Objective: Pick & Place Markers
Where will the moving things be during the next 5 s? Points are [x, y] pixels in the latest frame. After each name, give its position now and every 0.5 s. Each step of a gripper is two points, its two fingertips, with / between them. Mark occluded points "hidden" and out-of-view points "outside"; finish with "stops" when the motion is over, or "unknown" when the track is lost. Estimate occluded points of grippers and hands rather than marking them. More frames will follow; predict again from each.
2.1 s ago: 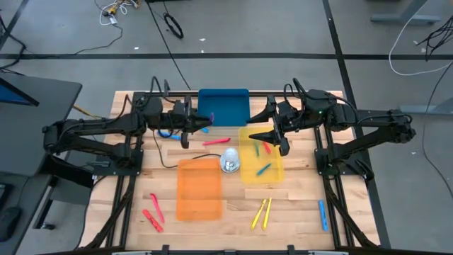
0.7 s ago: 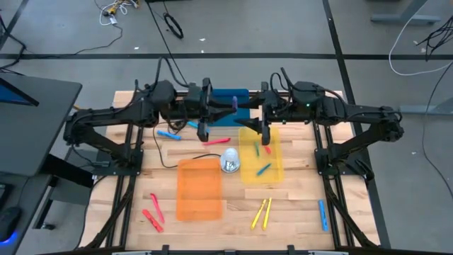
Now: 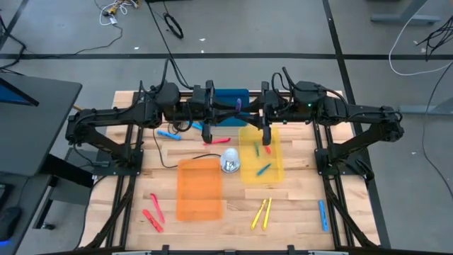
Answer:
purple marker: [239, 108] [239, 108] [243, 106] [248, 104] [257, 106] [265, 108] [274, 110] [274, 126] hidden hidden hidden
robot's left gripper: [240, 110]/[240, 112] [240, 110]/[240, 112] [240, 103]/[240, 114] [231, 98]/[231, 111] [230, 101]/[230, 112] [230, 97]/[231, 108] [230, 97]/[231, 107] [230, 99]/[231, 109] stops
robot's right gripper: [235, 114]/[235, 109] [235, 114]/[235, 113] [235, 115]/[235, 114] [247, 110]/[247, 109] [260, 112]/[260, 111] [272, 114]/[273, 113] [272, 120]/[272, 120] [275, 137]/[276, 137] [276, 136]/[277, 136] [270, 141]/[270, 141] [268, 152]/[268, 152]

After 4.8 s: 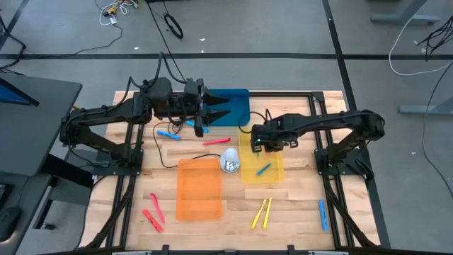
robot's right gripper: [268, 148]/[269, 148] [265, 154]/[266, 154] [262, 155]/[262, 155] [260, 157]/[266, 155] [261, 157]/[266, 154] [260, 152]/[265, 149] [260, 154]/[266, 153] [267, 150]/[273, 148] [264, 145]/[270, 143] [272, 153]/[282, 150] [281, 170]/[292, 167]

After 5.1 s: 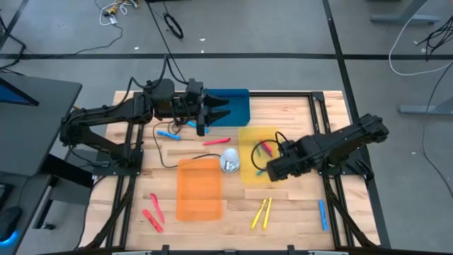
thick blue marker: [323, 215] [323, 215] [323, 215] [323, 215] [323, 215] [323, 215] [323, 215] [323, 215] [323, 216] [321, 219] [316, 223]
robot's right gripper: [283, 174]/[294, 171] [293, 190]/[305, 188] [307, 206]/[321, 205] [313, 212]/[326, 211] [312, 212]/[324, 211] [315, 208]/[327, 206] [314, 207]/[325, 205] [316, 207]/[326, 204] [316, 208]/[322, 207] [315, 212]/[319, 211] [311, 214]/[313, 214]

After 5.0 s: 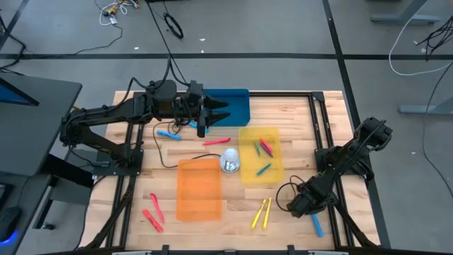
thick blue marker: [316, 222] [312, 218] [305, 209] [292, 193] [279, 172] [264, 154] [256, 140] [253, 131] [249, 123] [240, 118] [230, 116]
robot's right gripper: [311, 214]/[313, 213] [308, 214]/[310, 214] [300, 202]/[302, 201] [287, 188]/[289, 187] [275, 165]/[277, 163] [258, 146]/[259, 145] [251, 136]/[251, 134] [248, 129]/[248, 127] [253, 117]/[253, 115] [240, 113]/[240, 110] [230, 110]/[229, 107]

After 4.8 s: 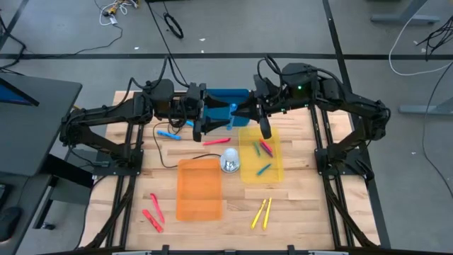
thick blue marker: [231, 117] [227, 115] [226, 115] [226, 114] [224, 114] [222, 113] [217, 119] [202, 141] [178, 160] [171, 164] [178, 171]
robot's left gripper: [231, 105]/[230, 122] [231, 111]/[229, 124] [230, 116]/[230, 120] [230, 116]/[230, 119] [229, 116]/[229, 120] [227, 115]/[226, 118] [219, 124]/[220, 125] [204, 147]/[206, 147] [177, 165]/[180, 164] [170, 170]/[173, 169] [176, 176]/[180, 175]
robot's right gripper: [232, 112]/[232, 109] [227, 110]/[227, 107] [227, 110]/[227, 107] [228, 112]/[228, 106] [235, 114]/[235, 102] [258, 106]/[258, 87] [260, 99]/[263, 79] stops

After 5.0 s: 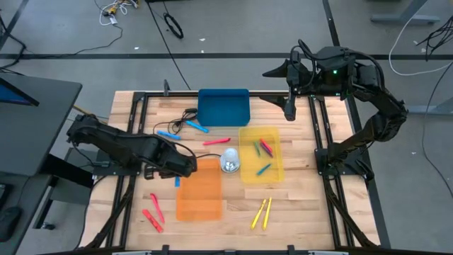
thick blue marker: [178, 171] [184, 177] [189, 182] [191, 186] [193, 189] [196, 190] [200, 191] [207, 192] [214, 193] stops
robot's left gripper: [176, 176]/[180, 175] [181, 181]/[185, 180] [188, 186]/[191, 186] [190, 195]/[193, 194] [190, 193]/[194, 192] [186, 194]/[199, 190] [197, 178]/[209, 178] [205, 161]/[213, 171] [216, 146]/[218, 161] [217, 123]/[217, 139] [210, 117]/[209, 133]
robot's right gripper: [260, 97]/[263, 76] [260, 97]/[263, 76] [260, 98]/[263, 76] [261, 98]/[263, 77] [261, 100]/[263, 79] [258, 101]/[260, 80] [259, 104]/[261, 83] [260, 106]/[262, 85] [263, 110]/[266, 91] [264, 125]/[263, 106] [263, 135]/[261, 116]

